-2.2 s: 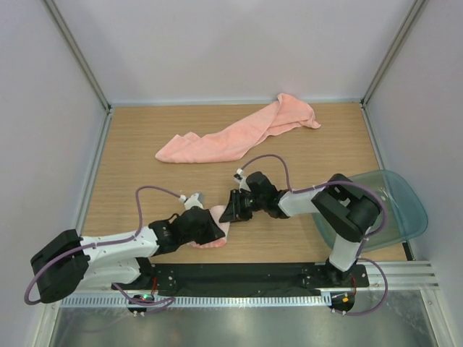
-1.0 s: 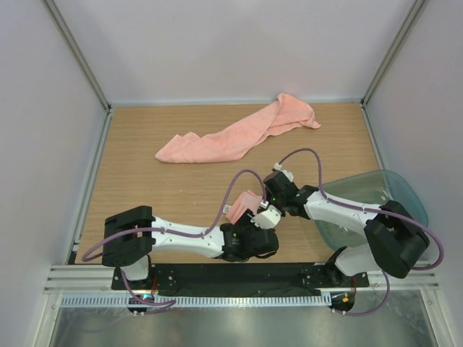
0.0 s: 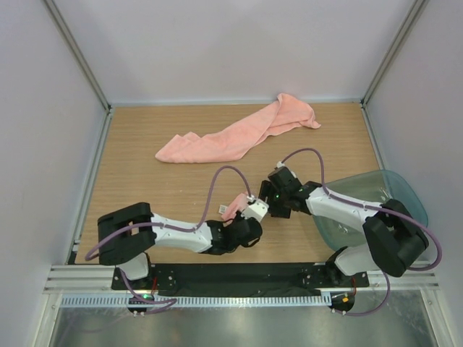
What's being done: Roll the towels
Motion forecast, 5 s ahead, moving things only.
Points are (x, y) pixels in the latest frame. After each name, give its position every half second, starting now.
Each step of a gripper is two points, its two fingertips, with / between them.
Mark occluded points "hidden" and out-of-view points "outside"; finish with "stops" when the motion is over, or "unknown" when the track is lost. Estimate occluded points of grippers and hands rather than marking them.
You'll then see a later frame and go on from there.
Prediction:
small rolled pink towel: (239, 210) (236, 209) (234, 207) (232, 207) (228, 206) (226, 206) (225, 207) (224, 207) hidden (224, 207) (225, 207)
robot's left gripper: (246, 226)/(248, 227) (240, 226)/(242, 227) (235, 222)/(237, 222) (233, 220)/(234, 219) (229, 219)/(230, 219) (230, 220)/(231, 219) (220, 220)/(226, 217) (203, 218)/(216, 217) (218, 219)/(232, 226) (219, 219)/(232, 226) (223, 217)/(228, 219)
robot's right gripper: (256, 209)/(272, 214) (263, 195)/(282, 202) (253, 205)/(267, 211) (244, 205)/(255, 212) (231, 203)/(239, 206) (231, 204)/(233, 205) stops

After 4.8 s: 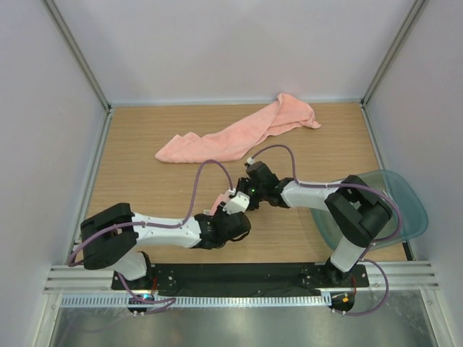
small rolled pink towel: (225, 207) hidden (228, 200) (225, 200) (224, 200) (223, 200) (225, 198) (297, 176) (324, 197) (292, 200) (271, 185)
translucent teal bin: (370, 210) (370, 210) (370, 210) (370, 210) (370, 210) (370, 210) (370, 210) (370, 210) (370, 210) (333, 205) (309, 200)
robot's left gripper: (221, 218)/(228, 223) (224, 213)/(228, 215) (224, 212)/(228, 212) (221, 212)/(224, 211) (221, 212)/(224, 210) (220, 212)/(222, 210) (211, 216)/(221, 211) (198, 214)/(210, 209) (192, 204)/(205, 200) (187, 208)/(201, 204) (186, 207)/(200, 203)
robot's right gripper: (229, 208)/(233, 209) (227, 204)/(242, 208) (237, 187)/(254, 191) (233, 197)/(246, 202) (225, 200)/(237, 205) (219, 200)/(225, 202) (221, 197)/(224, 198) (294, 167)/(299, 168) (326, 191)/(332, 192) (292, 197)/(297, 198) (264, 177)/(268, 177)

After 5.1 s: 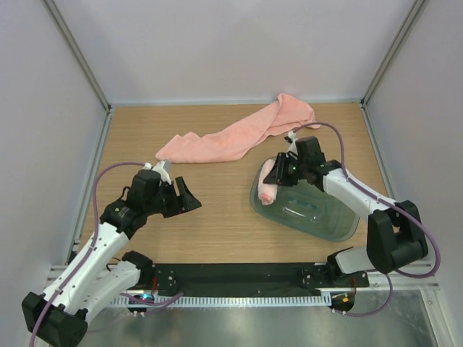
small rolled pink towel: (268, 182) (272, 192) (273, 191) (282, 196) (284, 196) (284, 196) (285, 197) (297, 204) (311, 208) (315, 207) (315, 207)
translucent teal bin: (305, 200) (305, 199) (307, 200) (312, 202) (312, 202) (312, 202) (314, 202) (328, 203) (344, 201) (349, 200) (349, 200)
robot's left gripper: (186, 208)/(200, 203) (186, 208)/(200, 204) (186, 208)/(200, 204) (186, 208)/(200, 204) (186, 208)/(200, 204) (186, 208)/(199, 204) (185, 207)/(199, 203) (185, 208)/(199, 203) (184, 208)/(198, 204) (185, 191)/(201, 185) (195, 163)/(208, 157)
robot's right gripper: (266, 181)/(269, 182) (271, 191)/(274, 193) (269, 188)/(282, 193) (278, 192)/(297, 199) (278, 181)/(299, 186) (243, 183)/(255, 183) (243, 193)/(252, 192) (260, 200)/(270, 199) (276, 206)/(287, 206) (274, 199)/(290, 199) (270, 198)/(286, 197)

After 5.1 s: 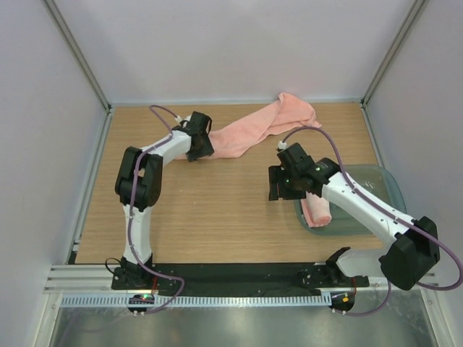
long pink towel: (243, 132) (244, 132) (215, 143) (195, 156) (189, 162) (188, 163) (189, 161) (190, 159) (192, 160) (194, 161) (196, 162)
robot's left gripper: (197, 159)/(209, 154) (200, 151)/(201, 151) (173, 126)/(174, 126) (145, 172)/(156, 164) (149, 178)/(163, 169) (151, 190)/(165, 184) (163, 191)/(176, 188) (167, 179)/(172, 179) (168, 177)/(168, 177) (147, 189)/(147, 189) (142, 189)/(142, 189)
robot's right gripper: (270, 198)/(286, 198) (267, 200)/(283, 199) (266, 197)/(281, 197) (255, 186)/(270, 185) (213, 175)/(227, 173) (197, 176)/(212, 170) (235, 178)/(252, 178) (237, 184)/(254, 183) (247, 176)/(264, 176) (242, 141)/(254, 143) (230, 127)/(246, 130)

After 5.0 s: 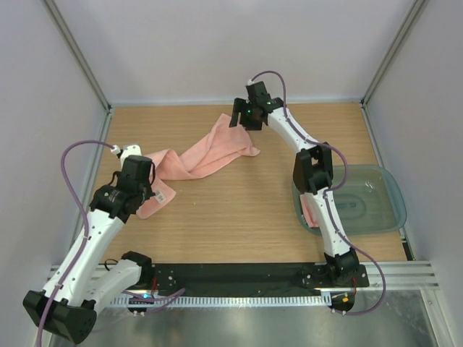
long pink towel: (196, 162) (196, 163) (202, 179) (209, 196) (209, 196) (209, 191) (217, 152) (202, 134) (204, 155) (205, 164) (205, 164)
robot's left gripper: (142, 189)/(142, 189) (142, 189)/(142, 189) (141, 189)/(141, 189) (141, 189)/(141, 189) (141, 189)/(141, 189) (141, 189)/(141, 189) (132, 115)/(132, 115) (105, 134)/(105, 134) (97, 172)/(121, 164) (117, 174)/(138, 165) (146, 182)/(161, 173)
robot's right gripper: (229, 127)/(245, 130) (239, 149)/(242, 149) (247, 196)/(262, 193) (268, 170)/(283, 170) (267, 185)/(278, 184) (271, 185)/(271, 185) (271, 91)/(271, 91) (300, 110)/(300, 110) (277, 158)/(293, 165) (259, 137)/(277, 142) (255, 144)/(269, 147)

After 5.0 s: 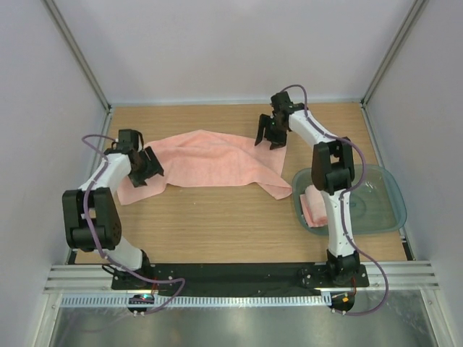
long pink towel: (205, 164) (209, 165) (214, 166) stops
robot's left gripper: (148, 183)/(162, 174) (155, 186)/(166, 179) (146, 209)/(160, 201) (136, 173)/(153, 164) (143, 157)/(156, 149) (125, 148)/(143, 138) (140, 151)/(146, 148) (145, 152)/(145, 152) (125, 144)/(151, 141) (137, 157)/(159, 153) (142, 158)/(151, 155)
robot's right gripper: (257, 144)/(271, 148) (272, 135)/(284, 142) (284, 122)/(297, 130) (266, 121)/(282, 127) (252, 154)/(268, 158) (237, 179)/(254, 178) stops

